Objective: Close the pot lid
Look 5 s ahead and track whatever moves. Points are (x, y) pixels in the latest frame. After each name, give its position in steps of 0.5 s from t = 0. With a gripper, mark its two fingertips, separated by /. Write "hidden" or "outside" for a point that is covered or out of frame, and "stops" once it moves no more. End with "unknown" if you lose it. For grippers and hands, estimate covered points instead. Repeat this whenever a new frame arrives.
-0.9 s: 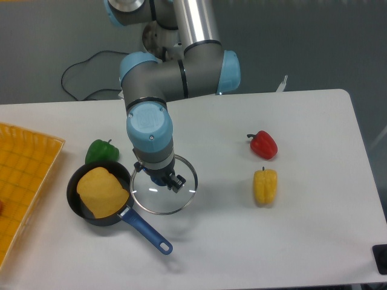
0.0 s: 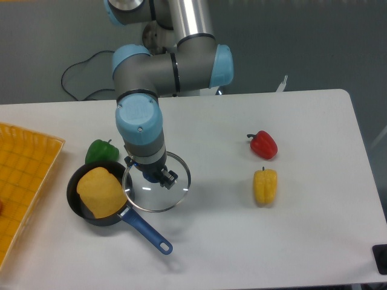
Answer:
round glass pot lid: (157, 182) (142, 179) (127, 177) (114, 176) (106, 180) (102, 183) (100, 185) stops
gripper: (160, 179)/(154, 174) (143, 176)/(137, 172) (129, 173)/(123, 168) (115, 174)/(109, 169) (107, 176)/(100, 172) (103, 179)/(97, 175) (98, 182)/(91, 179) stops

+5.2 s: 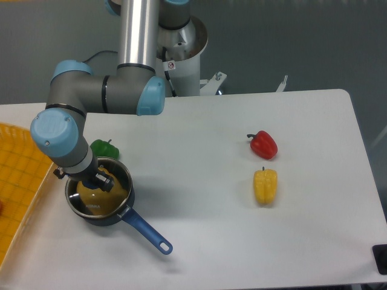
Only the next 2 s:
gripper: (99, 184)/(91, 180) (101, 185)/(91, 180) (103, 186)/(88, 178) (105, 188)/(86, 177) (107, 188)/(84, 176)

